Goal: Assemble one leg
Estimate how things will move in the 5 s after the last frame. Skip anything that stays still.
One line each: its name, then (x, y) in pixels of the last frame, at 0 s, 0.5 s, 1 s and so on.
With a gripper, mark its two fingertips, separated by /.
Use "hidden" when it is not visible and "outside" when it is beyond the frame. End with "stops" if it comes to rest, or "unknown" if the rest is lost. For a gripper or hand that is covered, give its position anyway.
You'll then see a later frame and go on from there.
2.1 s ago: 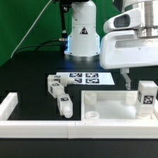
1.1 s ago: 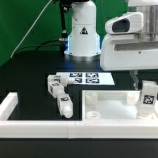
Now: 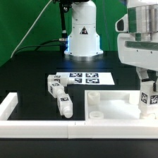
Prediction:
gripper: (148, 88)/(157, 91) (142, 88)/outside (139, 89)/outside (143, 91)/outside (144, 91)/outside (142, 90)/(152, 93) (142, 90)/(149, 93) (137, 89)/outside (137, 92)/outside (145, 92)/outside (143, 93)/(155, 95)

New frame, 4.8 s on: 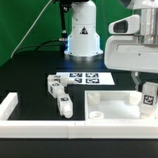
gripper: (144, 92)/outside (142, 92)/(149, 96) (144, 91)/(151, 96) (140, 91)/outside (134, 96)/outside (143, 96)/outside (142, 96)/(153, 99) (141, 95)/(148, 99) (137, 94)/outside (134, 95)/outside (139, 97)/outside

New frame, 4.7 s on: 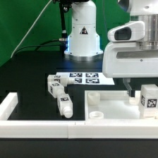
gripper: (136, 97)/outside (141, 97)/outside (144, 96)/(155, 99) (148, 96)/(153, 101) (137, 95)/outside (133, 97)/outside (134, 98)/outside (144, 97)/(157, 100) (148, 97)/(153, 102) (147, 95)/(155, 104) (143, 97)/outside

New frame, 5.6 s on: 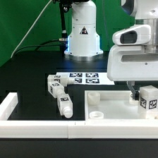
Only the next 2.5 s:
gripper: (139, 100)/outside (137, 101)/outside (143, 100)/(157, 99) (144, 100)/(157, 101) (144, 98)/(154, 102) (145, 98)/(151, 102)

